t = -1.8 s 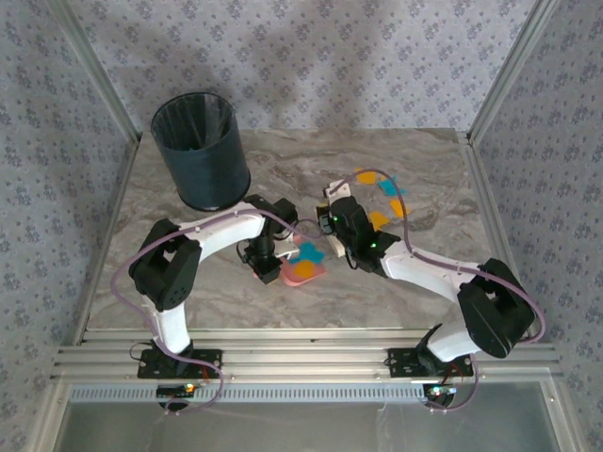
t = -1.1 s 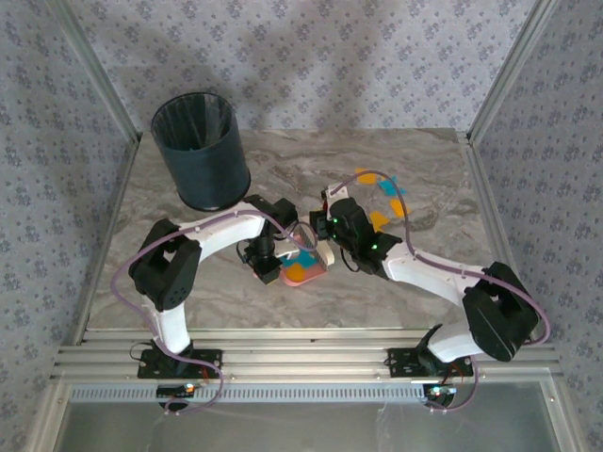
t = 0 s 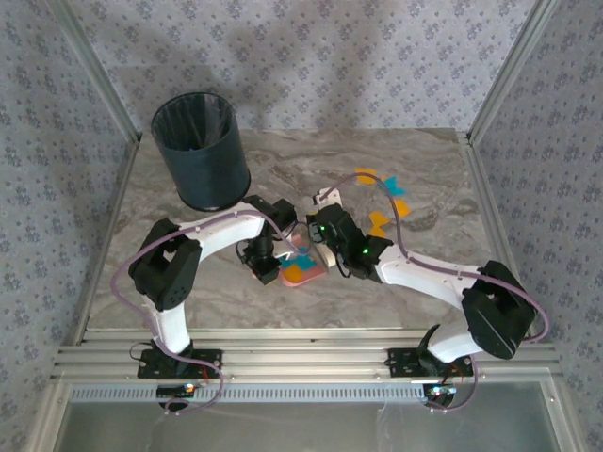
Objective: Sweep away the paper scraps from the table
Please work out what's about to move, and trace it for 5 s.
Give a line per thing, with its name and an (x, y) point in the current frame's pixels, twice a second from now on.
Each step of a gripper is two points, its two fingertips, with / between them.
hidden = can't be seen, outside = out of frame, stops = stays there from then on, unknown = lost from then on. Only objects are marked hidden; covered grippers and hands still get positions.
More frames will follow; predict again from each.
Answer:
pink dustpan: (297, 263) (297, 263) (297, 263) (297, 260) (298, 249) (299, 237) (291, 204) (281, 165) (268, 140) (250, 123) (232, 109)
cream hand brush: (320, 241) (320, 245) (320, 240) (323, 237) (339, 240) (354, 242) stops
orange paper scrap: (293, 273) (293, 273) (293, 273) (293, 271) (295, 260) (296, 249) (290, 216) (281, 178) (270, 153) (255, 133) (239, 114)
large blue paper scrap: (298, 260) (298, 260) (298, 259) (298, 257) (300, 245) (302, 233) (293, 199) (280, 160) (266, 136) (248, 119) (229, 108)
robot's left gripper: (260, 277)/(265, 282) (261, 277)/(265, 282) (261, 277)/(265, 283) (261, 276)/(265, 282) (262, 267)/(267, 273) (264, 254)/(269, 260) (264, 230)/(270, 234) (254, 198)/(260, 201) (242, 179)/(249, 181) (232, 161)/(239, 162) (224, 149)/(230, 148)
robot's right gripper: (313, 214)/(320, 212) (314, 214)/(322, 212) (318, 208)/(326, 207) (329, 205)/(336, 205) (357, 209)/(364, 209) (366, 212)/(373, 213) (366, 214)/(373, 214) (366, 213)/(374, 214) stops

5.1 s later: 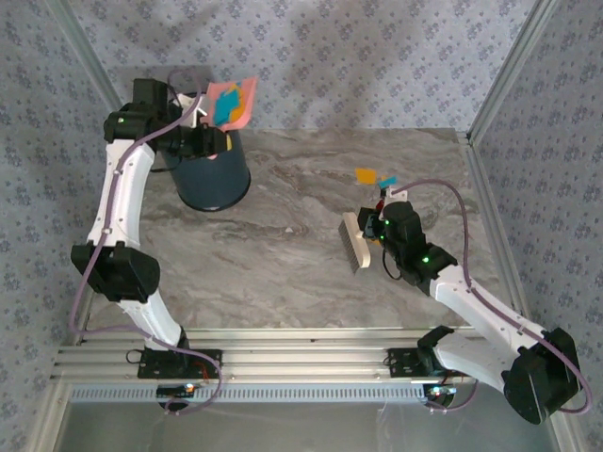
pink dustpan: (229, 106) (214, 102) (212, 99) (214, 95) (216, 95) (215, 92) (208, 87) (205, 82) (209, 80) (203, 81) (208, 86)
orange paper scrap: (236, 110) (219, 105) (209, 106) (206, 102) hidden hidden hidden hidden hidden hidden hidden
large blue paper scrap: (225, 105) (211, 105) (209, 102) (210, 98) hidden hidden hidden hidden hidden hidden hidden
robot's left gripper: (223, 148)/(229, 146) (216, 143)/(221, 139) (218, 138)/(221, 133) (220, 133)/(222, 127) (222, 130)/(223, 123) (223, 127)/(223, 120) (220, 121)/(219, 113) (220, 112)/(218, 105) (226, 110)/(222, 102) (223, 109)/(218, 102) (226, 119)/(222, 112)

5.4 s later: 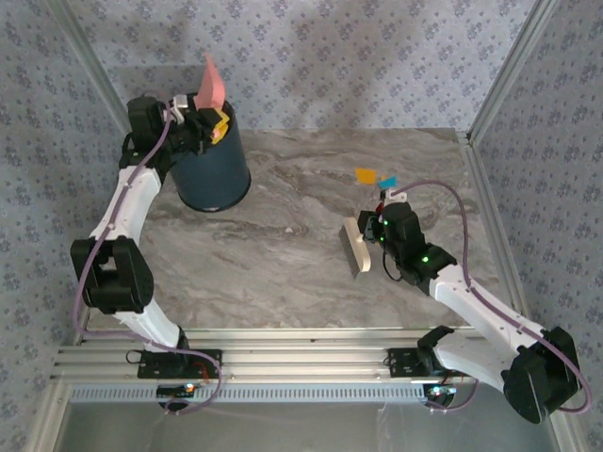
pink dustpan: (211, 90) (225, 108) (267, 145) (295, 183) (298, 214) (302, 232) (306, 240) (307, 246) (308, 250) (310, 254) (311, 255)
cream hand brush: (356, 246) (356, 246) (357, 245) (361, 245) (370, 246) (388, 237) (412, 221) (428, 208) (423, 206) (404, 210) (380, 221)
orange paper scrap: hidden hidden hidden hidden (399, 207) (399, 207) (399, 207) (399, 207) (399, 207) (390, 213) (369, 226)
orange paper scrap: hidden hidden hidden hidden (379, 218) (379, 218) (379, 218) (379, 218) (379, 218) (379, 218) (365, 226)
robot's left gripper: (227, 125)/(227, 118) (230, 148)/(235, 145) (247, 173)/(254, 174) (265, 205)/(271, 210) (267, 234)/(273, 239) (272, 252)/(278, 257) (275, 256)/(280, 261) (276, 260)/(281, 265) (275, 265)/(280, 270) stops
robot's right gripper: (364, 213)/(371, 214) (364, 213)/(371, 214) (364, 212)/(371, 213) (370, 213)/(377, 214) (378, 214)/(385, 215) (394, 206)/(402, 207) (423, 188)/(431, 190) (429, 175)/(437, 175) (417, 175)/(425, 175) (390, 181)/(397, 179) (366, 196)/(373, 193)

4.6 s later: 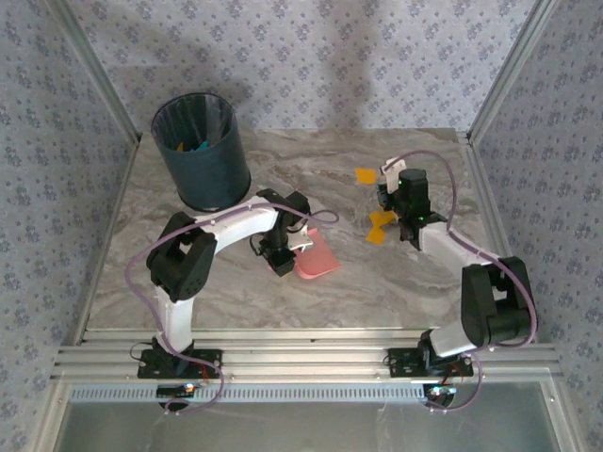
cream hand brush: (399, 211) (375, 224) (359, 232) (342, 236) (333, 239) (347, 234) (390, 215) (413, 191) (408, 174) (391, 170) (372, 174)
blue paper scrap: (387, 186) (387, 186) (387, 186) (387, 186) (387, 186) (387, 186) (387, 186) (387, 186) (387, 186) (384, 186) (370, 190)
orange paper scrap: (387, 215) (365, 229) (348, 236) (330, 242) (317, 248) (315, 249) (310, 246) stops
orange paper scrap: (379, 218) (362, 228) (346, 235) (326, 240) (313, 246) (311, 248) (306, 246) stops
orange paper scrap: (376, 235) (372, 239) (356, 247) (338, 252) (324, 259) (322, 259) (319, 255) stops
robot's right gripper: (385, 183)/(393, 181) (362, 199)/(370, 196) (349, 205)/(356, 204) (333, 209)/(340, 207) (328, 210)/(334, 208) (343, 202)/(350, 201) (392, 183)/(399, 184) (418, 161)/(425, 163) (413, 145)/(421, 146) (385, 141)/(392, 141) (357, 147)/(364, 145)

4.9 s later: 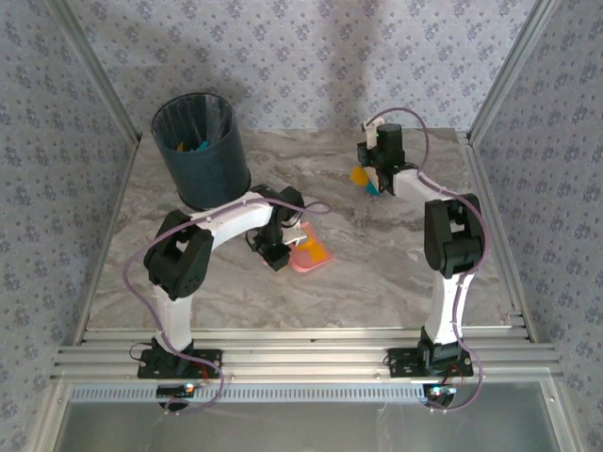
cream hand brush: (375, 170) (360, 190) (345, 209) (335, 225) (341, 228) (347, 231) (349, 234) (329, 235) (321, 231) (330, 228) (339, 228)
orange paper scrap: (360, 176) (344, 194) (329, 212) (317, 226) (317, 226) (318, 226) (318, 226) (317, 233) (313, 238) (310, 241) (309, 242)
blue paper scrap: (373, 186) (358, 205) (344, 224) (331, 240) (328, 243) (325, 245) (323, 248) (314, 248) (306, 248) (304, 250) (302, 255)
orange paper scrap: (309, 244) (309, 244) (308, 243) (308, 243) (306, 244) (305, 244) (303, 245) (300, 248) (297, 250) (294, 254) (290, 259)
orange paper scrap: (304, 243) (304, 243) (304, 242) (304, 242) (302, 243) (301, 243) (300, 244) (297, 246) (295, 247) (293, 251) (288, 257)
orange paper scrap: (318, 252) (317, 252) (317, 252) (316, 252) (313, 253) (310, 254) (308, 255) (303, 257) (301, 257) (298, 260) (294, 266)
robot's right gripper: (363, 145)/(369, 143) (340, 164)/(346, 161) (326, 186)/(332, 183) (320, 198)/(326, 195) (322, 203)/(328, 200) (338, 194)/(346, 192) (341, 206)/(349, 206) (323, 203)/(331, 203) (320, 201)/(327, 201) (329, 197)/(337, 197) (347, 198)/(354, 198)

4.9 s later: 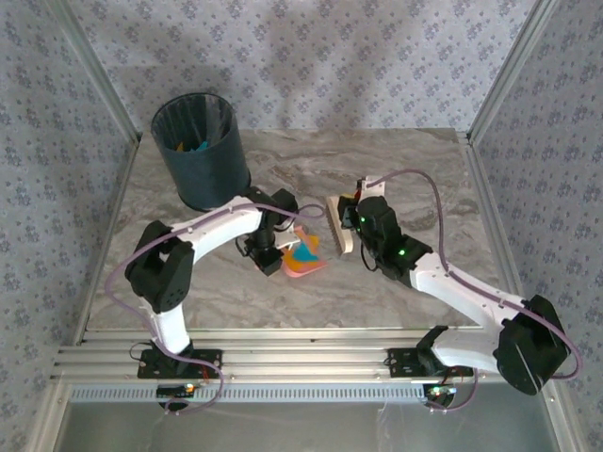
pink dustpan: (298, 253) (288, 264) (282, 270) (283, 267) (286, 262) (287, 259) (289, 256) (292, 253) (296, 250) (299, 245) (304, 226)
cream hand brush: (340, 226) (332, 236) (328, 241) (331, 236) (330, 231) (322, 233) (315, 236) (313, 238) (325, 236) (343, 235) (368, 237)
orange paper scrap: (309, 242) (307, 244) (306, 244) (308, 244) (307, 244) (303, 243) (298, 243) (296, 242) (299, 241) (302, 236) (308, 216)
blue paper scrap: (303, 253) (296, 264) (290, 270) (291, 266) (293, 261) (292, 260) (290, 258) (289, 257) (292, 255) (296, 250) (302, 234)
orange paper scrap: (292, 257) (283, 269) (276, 275) (277, 271) (279, 266) (280, 264) (281, 261) (284, 259) (287, 256) (290, 250) (292, 232)
orange paper scrap: (290, 254) (281, 266) (274, 272) (275, 269) (277, 264) (278, 261) (279, 258) (282, 255) (285, 252) (288, 246) (291, 229)
orange paper scrap: (296, 264) (287, 274) (281, 280) (281, 276) (284, 271) (285, 269) (286, 266) (291, 263) (294, 259) (296, 254) (299, 237)
robot's left gripper: (264, 267)/(269, 272) (251, 280)/(256, 286) (246, 283)/(251, 289) (249, 281)/(254, 286) (251, 276)/(256, 281) (252, 275)/(257, 280) (255, 273)/(260, 277) (259, 270)/(264, 274) (262, 267)/(267, 272) (266, 263)/(271, 267) (273, 247)/(278, 252)
robot's right gripper: (345, 196)/(353, 196) (338, 203)/(346, 203) (327, 207)/(335, 206) (330, 203)/(337, 202) (333, 199)/(340, 198) (317, 203)/(324, 201) (310, 206)/(317, 204) (308, 207)/(315, 205) (316, 205)/(323, 203) (341, 204)/(349, 203) (372, 208)/(380, 209)

